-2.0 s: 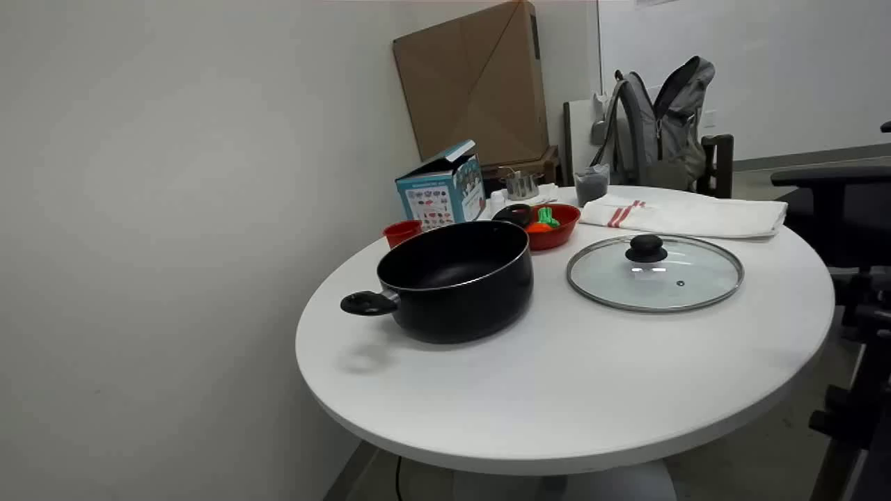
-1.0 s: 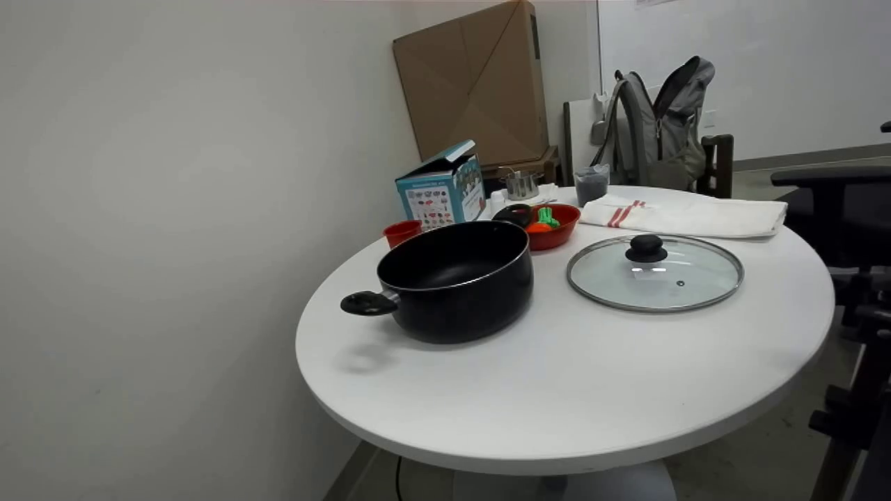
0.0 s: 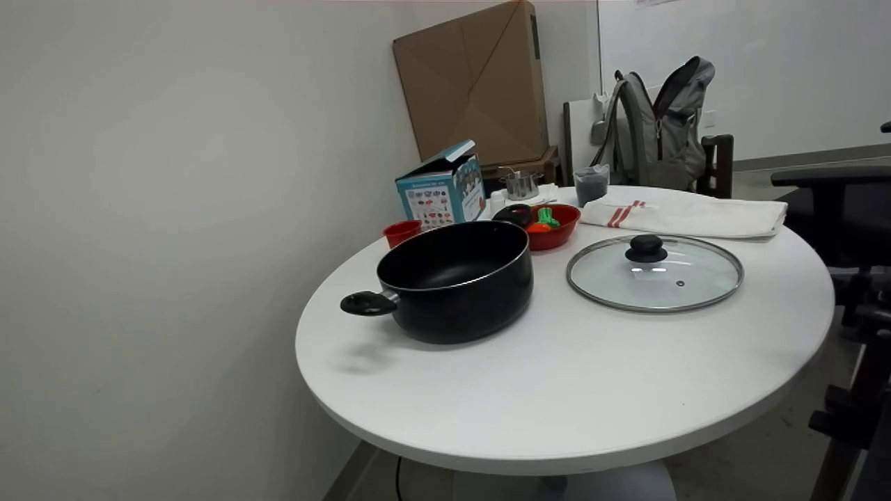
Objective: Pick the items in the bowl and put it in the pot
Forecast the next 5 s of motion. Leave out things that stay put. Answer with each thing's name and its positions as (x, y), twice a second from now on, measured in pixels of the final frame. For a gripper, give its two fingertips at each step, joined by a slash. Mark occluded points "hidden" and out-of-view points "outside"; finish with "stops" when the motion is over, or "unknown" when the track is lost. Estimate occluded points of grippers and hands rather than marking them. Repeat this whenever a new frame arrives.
gripper: outside (642, 67)/(614, 87) (592, 151)/(569, 171) (550, 201)/(528, 221) (546, 200)/(522, 219) (550, 206)/(526, 224) (542, 201)/(518, 219) (537, 203)/(511, 220) (538, 211)/(510, 226) (542, 212)/(513, 227) (546, 204)/(516, 219)

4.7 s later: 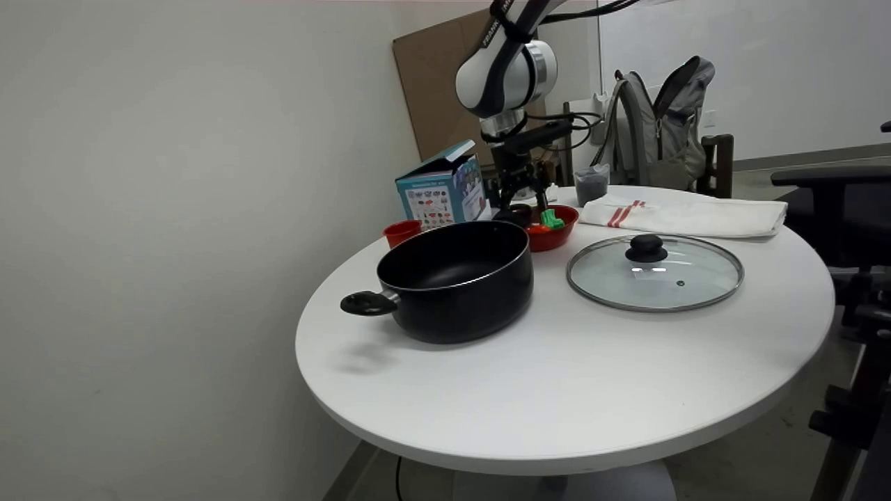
green toy broccoli: (551, 221) (551, 221) (551, 221) (551, 221) (550, 220) (542, 217) (527, 207) (510, 188) (498, 195) (485, 231) (482, 247)
gripper: (544, 210)/(514, 225) (549, 201)/(519, 216) (558, 203)/(528, 218) (563, 211)/(536, 225) (559, 218)/(549, 223) (554, 216)/(548, 219) (530, 200)/(525, 203) (516, 170)/(511, 173) (504, 180)/(500, 185) (487, 221)/(485, 226) (482, 242)/(481, 248)

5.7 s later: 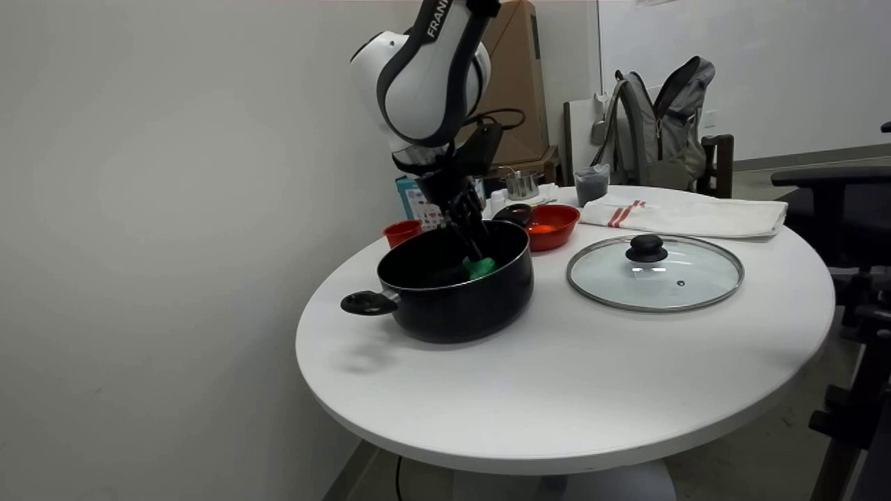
gripper: (485, 238)/(478, 259) (477, 210)/(467, 237) (500, 154)/(485, 175) (555, 136)/(538, 153) (575, 152)/(558, 167) (580, 169)/(562, 184) (580, 184)/(562, 199) (571, 193)/(554, 209) (560, 205)/(542, 221) (561, 217)/(544, 233) (563, 226)/(547, 241)

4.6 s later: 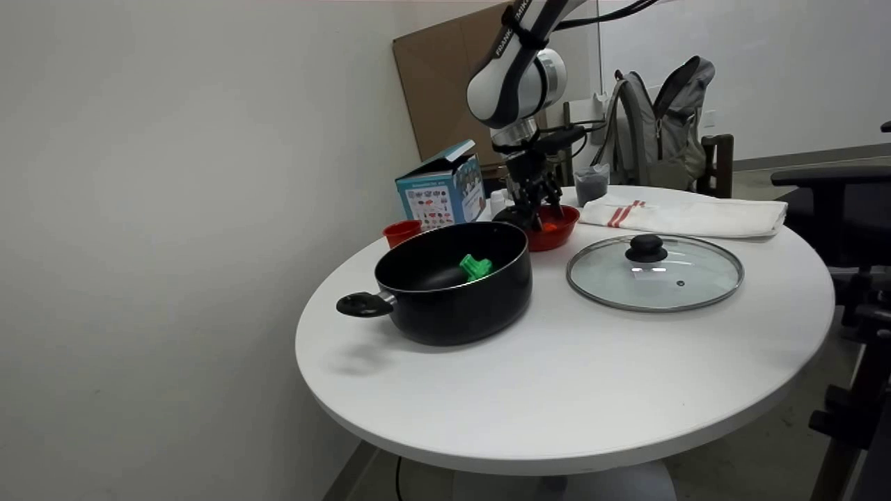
orange-red toy vegetable: (544, 230) (546, 229) (539, 216) (520, 185) (500, 160) (487, 195) (506, 244) (509, 258) stops
black two-handled pot: (451, 281) (451, 281) (451, 281) (451, 281) (451, 281) (451, 281) (452, 281) (460, 277) (467, 272) stops
gripper: (561, 219)/(544, 235) (562, 228)/(548, 242) (558, 231)/(547, 242) (535, 201)/(524, 211) (509, 155)/(497, 164) (497, 198)/(490, 210) (513, 239)/(516, 256) (520, 255)/(523, 272) (518, 256)/(520, 280) (514, 248)/(518, 273) (507, 207)/(510, 229)

